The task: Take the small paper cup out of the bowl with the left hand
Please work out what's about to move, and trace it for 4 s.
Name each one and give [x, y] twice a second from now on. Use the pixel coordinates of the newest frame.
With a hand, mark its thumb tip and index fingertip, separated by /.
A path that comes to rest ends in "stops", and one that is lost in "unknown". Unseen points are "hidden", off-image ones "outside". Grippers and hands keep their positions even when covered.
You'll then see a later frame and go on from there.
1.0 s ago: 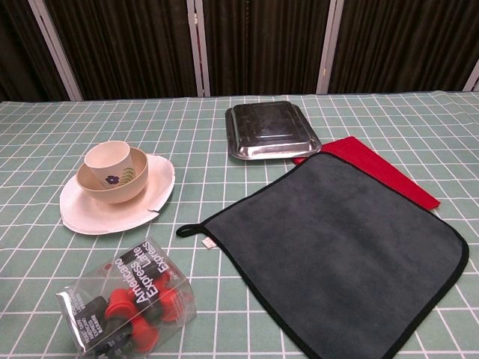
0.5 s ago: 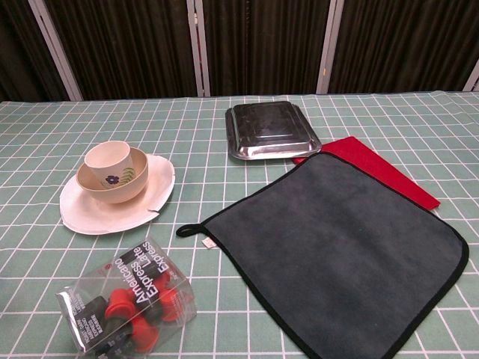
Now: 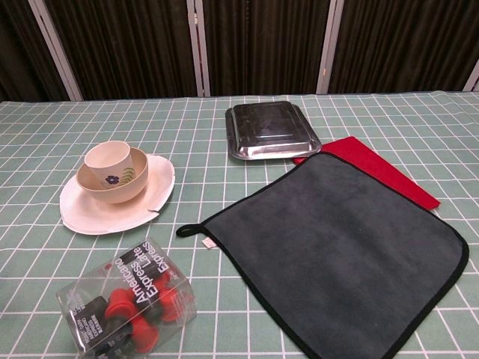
white paper cup with flower print: [112, 166] [112, 166] [112, 166] [115, 147] [141, 135] [159, 197] [135, 224] [128, 226] [130, 225]
left robot hand: outside [64, 168]/[70, 145] [95, 171]/[98, 155] [103, 162]/[105, 154] [126, 153]/[127, 145] [138, 213]/[141, 209] [106, 235]/[122, 218] [83, 242]/[142, 171] outside

